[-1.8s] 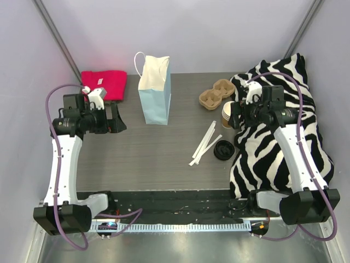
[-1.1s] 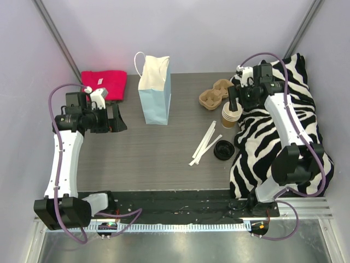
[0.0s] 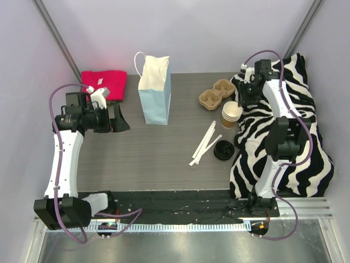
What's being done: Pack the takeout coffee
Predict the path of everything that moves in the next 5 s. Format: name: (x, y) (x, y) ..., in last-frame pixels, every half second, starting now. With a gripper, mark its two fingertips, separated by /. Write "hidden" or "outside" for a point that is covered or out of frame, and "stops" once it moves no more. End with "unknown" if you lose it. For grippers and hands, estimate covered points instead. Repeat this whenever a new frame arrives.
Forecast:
brown paper cup: (231, 113) (232, 112) (232, 112) (233, 109) (231, 112) (230, 115) (230, 115) (230, 115) (231, 110) (233, 104) (234, 99)
robot's left gripper: (113, 128)/(129, 127) (114, 126)/(130, 126) (114, 126)/(130, 125) (116, 126)/(131, 125) (157, 113)/(170, 123) (208, 112)/(223, 116) (221, 112)/(233, 111) (222, 116)/(233, 114) (224, 116)/(233, 113) (222, 117)/(231, 114) (223, 108)/(235, 106)
robot's right gripper: (238, 106)/(245, 105) (239, 106)/(242, 106) (241, 107)/(241, 107) (243, 102)/(243, 102) (240, 110)/(240, 110) (240, 110)/(240, 110) (239, 110)/(239, 110) (239, 110)/(239, 110) (239, 111)/(239, 111) (240, 110)/(240, 110) (244, 96)/(244, 96)

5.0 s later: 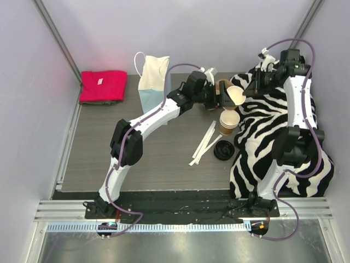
brown paper cup: (234, 98) (205, 119) (179, 138) (176, 142) (174, 147) (172, 151) stops
black plastic lid: (224, 150) (224, 150) (224, 150) (224, 150) (224, 150) (224, 150) (224, 150) (224, 150) (224, 151) (223, 150) (213, 139)
robot's left gripper: (223, 107)/(235, 105) (200, 99)/(213, 110) (138, 119)/(153, 128) (123, 126)/(139, 127) (126, 129)/(141, 127) (128, 130)/(142, 129) (132, 131)/(145, 129) (132, 130)/(145, 128) (133, 130)/(146, 129) (134, 131)/(146, 129) (139, 130)/(151, 132)
robot's right gripper: (244, 94)/(244, 94) (230, 94)/(230, 94) (183, 131)/(183, 131) (176, 145)/(177, 145) (175, 145)/(180, 141) (199, 135)/(207, 127) (221, 155)/(227, 149) (219, 155)/(224, 150) (219, 156)/(223, 152) (221, 154)/(221, 154) (214, 145)/(214, 145)

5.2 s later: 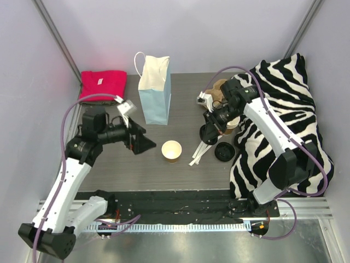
black plastic lid: (209, 134) (189, 159) (188, 166) (188, 166) (183, 156) (182, 151) (182, 145) (182, 146) (181, 147) (176, 153) (173, 150)
robot's left gripper: (146, 131)/(156, 144) (178, 145)/(175, 169) (185, 157)/(180, 173) (183, 166)/(182, 171) (176, 144)/(178, 148) (179, 145)/(181, 145) (180, 145)/(182, 145) (180, 147)/(181, 146) (177, 147)/(180, 146) (140, 140)/(146, 134) (135, 146)/(141, 137)
robot's right gripper: (204, 140)/(204, 140) (189, 164)/(189, 164) (186, 172)/(186, 171) (185, 170)/(184, 167) (201, 123)/(205, 117) (196, 128)/(200, 121) (187, 142)/(190, 135) (185, 142)/(187, 137) (186, 139)/(186, 139) (182, 145)/(182, 145) (175, 140)/(175, 140)

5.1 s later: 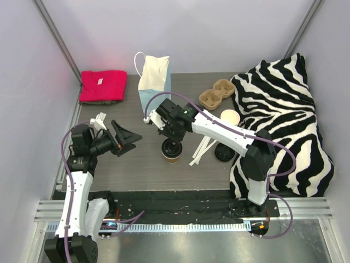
robot's left gripper: (135, 145)/(141, 136) (136, 145)/(141, 136) (136, 145)/(141, 136) (136, 145)/(141, 137) (137, 147)/(142, 138) (140, 145)/(142, 141) (164, 149)/(164, 149) (171, 148)/(171, 148) stops
robot's right gripper: (175, 141)/(176, 140) (175, 143)/(176, 143) (173, 141)/(173, 140) (174, 142)/(174, 140) (172, 144)/(175, 136) (170, 140)/(174, 132) (176, 146)/(177, 146) (172, 148)/(172, 148) (173, 151)/(173, 151) stops

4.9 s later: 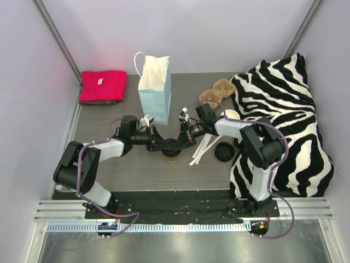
robot's left gripper: (171, 147)/(171, 147) (170, 147)/(170, 147) (170, 147)/(170, 147) (170, 146)/(170, 146) (174, 151)/(174, 151) (172, 150)/(172, 150) (172, 151)/(172, 151) (171, 150)/(171, 150) (158, 148)/(161, 145) (158, 154)/(162, 148) (163, 144)/(167, 139)
robot's right gripper: (175, 150)/(175, 150) (175, 149)/(175, 149) (174, 149)/(174, 149) (172, 142)/(172, 142) (169, 141)/(169, 141) (168, 142)/(168, 142) (169, 144)/(169, 144) (170, 145)/(170, 145) (171, 130)/(174, 131) (175, 137)/(180, 138) (177, 148)/(182, 149)

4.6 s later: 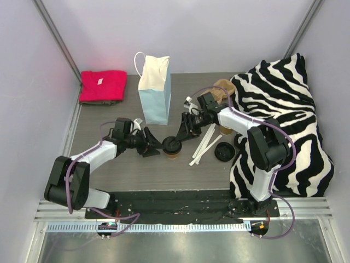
robot's left gripper: (160, 152)/(164, 147) (164, 141)/(168, 136) (158, 144)/(164, 134) (160, 156)/(167, 143) (166, 146)/(173, 133) (165, 138)/(171, 127) (174, 134)/(175, 132) (163, 144)/(166, 142) (163, 147)/(166, 146) stops
robot's right gripper: (176, 140)/(181, 141) (177, 149)/(182, 152) (175, 146)/(185, 150) (177, 140)/(188, 144) (180, 138)/(191, 142) (183, 136)/(193, 140) (184, 138)/(186, 139) (189, 143)/(192, 144) (187, 145)/(190, 145) stops

